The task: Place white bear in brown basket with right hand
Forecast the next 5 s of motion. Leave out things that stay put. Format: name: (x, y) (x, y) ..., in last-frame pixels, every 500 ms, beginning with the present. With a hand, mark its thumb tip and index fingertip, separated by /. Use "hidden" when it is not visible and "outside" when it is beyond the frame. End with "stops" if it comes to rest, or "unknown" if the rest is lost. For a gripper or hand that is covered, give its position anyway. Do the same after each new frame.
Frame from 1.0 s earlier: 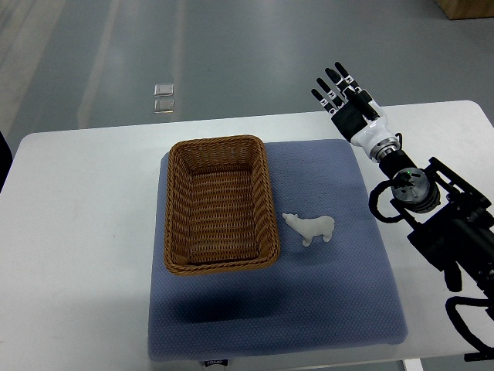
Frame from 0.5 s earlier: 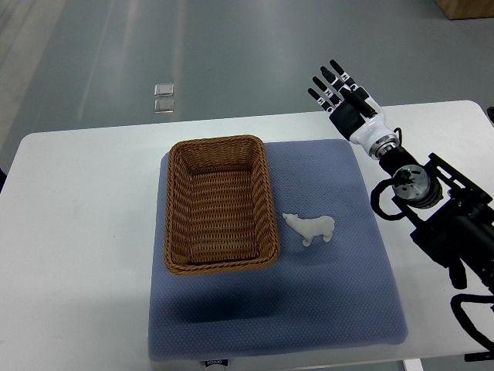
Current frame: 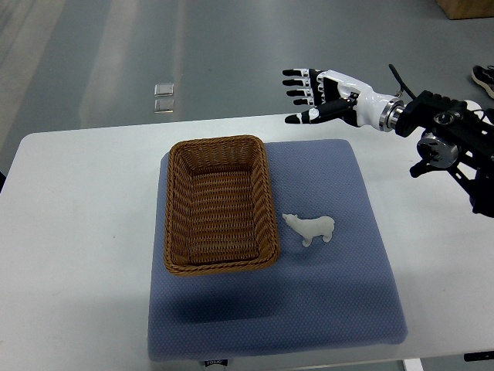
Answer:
white toy bear: (310, 229) (310, 229) (310, 229) (310, 229) (310, 229) (310, 229) (316, 229) (276, 196) (235, 163) (196, 161) (208, 188)
five-fingered robot hand: (286, 120)/(283, 73) (342, 165)/(292, 119) (345, 198)/(302, 153) (327, 225)/(294, 178) (321, 245)/(291, 198) (311, 249)/(289, 213) (312, 239)/(303, 216) (273, 207)/(264, 183) (235, 175)/(224, 151) (196, 175)/(185, 150) (206, 202)/(197, 179)

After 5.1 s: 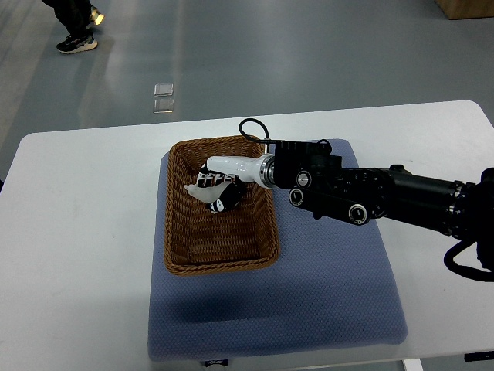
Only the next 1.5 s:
five-fingered robot hand: (208, 207)/(199, 185) (212, 210)/(188, 174) (227, 120)/(218, 69) (315, 79)/(310, 44)

